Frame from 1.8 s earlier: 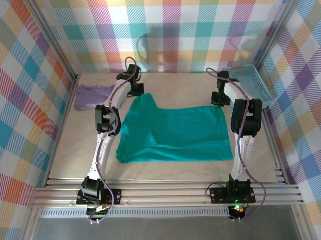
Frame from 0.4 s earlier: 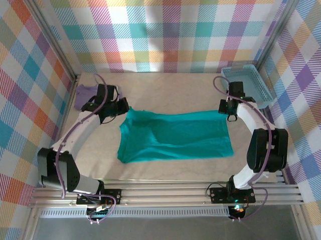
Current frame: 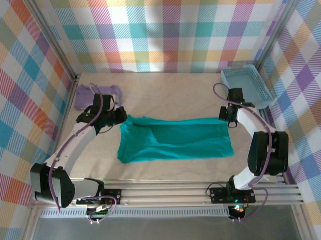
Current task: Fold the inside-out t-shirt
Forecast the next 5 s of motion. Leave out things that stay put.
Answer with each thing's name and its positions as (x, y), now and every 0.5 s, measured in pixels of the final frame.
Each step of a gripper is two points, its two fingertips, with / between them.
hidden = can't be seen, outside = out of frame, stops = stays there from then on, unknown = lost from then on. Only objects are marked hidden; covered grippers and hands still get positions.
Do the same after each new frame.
robot's left gripper: (125, 115)/(125, 115) (126, 129)/(126, 129) (127, 146)/(127, 146) (127, 147)/(129, 147) (116, 145)/(126, 141) (115, 144)/(126, 141) (114, 143)/(125, 139) (127, 141)/(137, 137) (129, 127)/(138, 123) (123, 122)/(133, 117) (118, 144)/(134, 140)
robot's right gripper: (227, 116)/(227, 116) (227, 125)/(227, 125) (217, 125)/(223, 127) (158, 125)/(164, 124) (140, 131)/(145, 128) (145, 133)/(146, 133) (153, 152)/(154, 151) (150, 150)/(154, 145) (149, 146)/(153, 144) (149, 146)/(155, 143) (151, 144)/(157, 141)

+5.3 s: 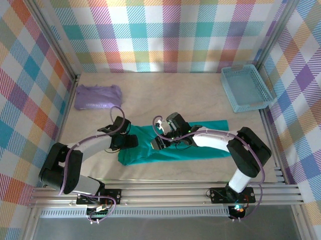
teal t-shirt: (174, 143) (179, 142) (180, 141) (156, 138) (127, 133) (128, 130) (139, 136) (141, 137) (141, 137) (142, 138) (145, 140)
robot's left gripper: (122, 146)/(135, 143) (132, 141)/(137, 141) (137, 137)/(137, 137) (113, 125)/(113, 125) (87, 109)/(87, 109) (106, 107)/(106, 107) (164, 125)/(171, 131) (145, 132)/(155, 134) (153, 133)/(158, 134) (154, 138)/(154, 138) (162, 148)/(164, 148)
robot's right gripper: (152, 144)/(158, 140) (156, 142)/(163, 139) (161, 139)/(168, 136) (172, 130)/(179, 127) (176, 131)/(184, 129) (182, 130)/(191, 129) (203, 125)/(214, 126) (174, 129)/(181, 129) (164, 122)/(168, 123) (165, 120)/(165, 120) (167, 125)/(168, 125)

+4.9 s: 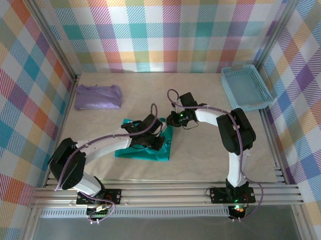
robot's left gripper: (160, 145)/(161, 145) (156, 138)/(162, 141) (138, 130)/(145, 129) (134, 132)/(141, 131) (132, 134)/(139, 134) (132, 134)/(139, 134) (132, 137)/(140, 136) (130, 138)/(140, 137) (145, 133)/(155, 134) (157, 131)/(158, 131) (163, 131)/(163, 131)
robot's right gripper: (166, 124)/(167, 124) (169, 125)/(175, 126) (161, 139)/(168, 137) (155, 137)/(160, 134) (160, 141)/(161, 141) (163, 151)/(167, 151) (159, 144)/(165, 142) (167, 155)/(168, 155) (168, 131)/(174, 131) (169, 125)/(171, 125) (170, 122)/(171, 122)

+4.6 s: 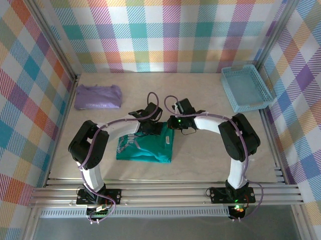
teal t-shirt: (145, 143) (146, 142) (146, 142) (146, 142) (146, 142) (147, 142) (148, 143) (149, 144) (149, 144) (152, 144) (156, 143)
robot's left gripper: (158, 131)/(158, 131) (165, 130)/(165, 130) (160, 127)/(167, 128) (136, 135)/(145, 134) (134, 136)/(143, 135) (134, 137)/(142, 136) (131, 137)/(140, 136) (129, 140)/(138, 139) (134, 129)/(143, 128) (130, 136)/(139, 134) (136, 143)/(147, 142)
robot's right gripper: (169, 124)/(171, 125) (169, 121)/(171, 121) (175, 125)/(180, 125) (165, 148)/(169, 147) (165, 148)/(170, 146) (168, 149)/(169, 149) (172, 154)/(172, 154) (173, 157)/(177, 156) (161, 159)/(163, 158) (172, 149)/(174, 148) (171, 121)/(178, 119)

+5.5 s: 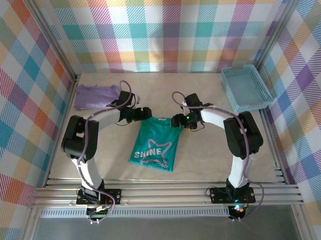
teal t-shirt: (156, 143) (156, 143) (158, 122) (161, 101) (163, 115) (165, 136) (166, 142) stops
robot's left gripper: (138, 118)/(150, 115) (145, 122)/(154, 120) (149, 123)/(150, 122) (147, 103)/(147, 103) (146, 94)/(146, 94) (150, 131)/(150, 131) (148, 137)/(150, 137) (136, 137)/(147, 133) (143, 142)/(154, 138) (145, 141)/(151, 139) (147, 141)/(153, 138)
robot's right gripper: (173, 125)/(184, 126) (170, 124)/(178, 126) (168, 125)/(171, 126) (171, 103)/(171, 103) (175, 92)/(176, 92) (180, 132)/(180, 132) (179, 134)/(179, 134) (179, 128)/(188, 128) (178, 133)/(186, 133) (177, 135)/(184, 135) (178, 139)/(184, 139)

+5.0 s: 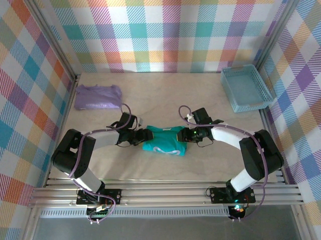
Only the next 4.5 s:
teal t-shirt: (165, 141) (172, 141) (160, 125) (146, 106) (122, 85) (106, 90) (100, 94) stops
robot's left gripper: (147, 141)/(154, 138) (158, 141)/(161, 140) (153, 134)/(154, 134) (138, 98)/(139, 98) (117, 77)/(118, 77) (90, 86)/(91, 86) (73, 97)/(87, 95) (87, 118)/(103, 109) (98, 114)/(116, 111) (100, 122)/(117, 119)
robot's right gripper: (178, 139)/(184, 139) (178, 139)/(184, 139) (182, 133)/(191, 132) (180, 116)/(190, 114) (177, 118)/(186, 116) (176, 120)/(185, 119) (180, 119)/(191, 117) (207, 118)/(226, 117) (213, 117)/(231, 117) (214, 116)/(231, 117)

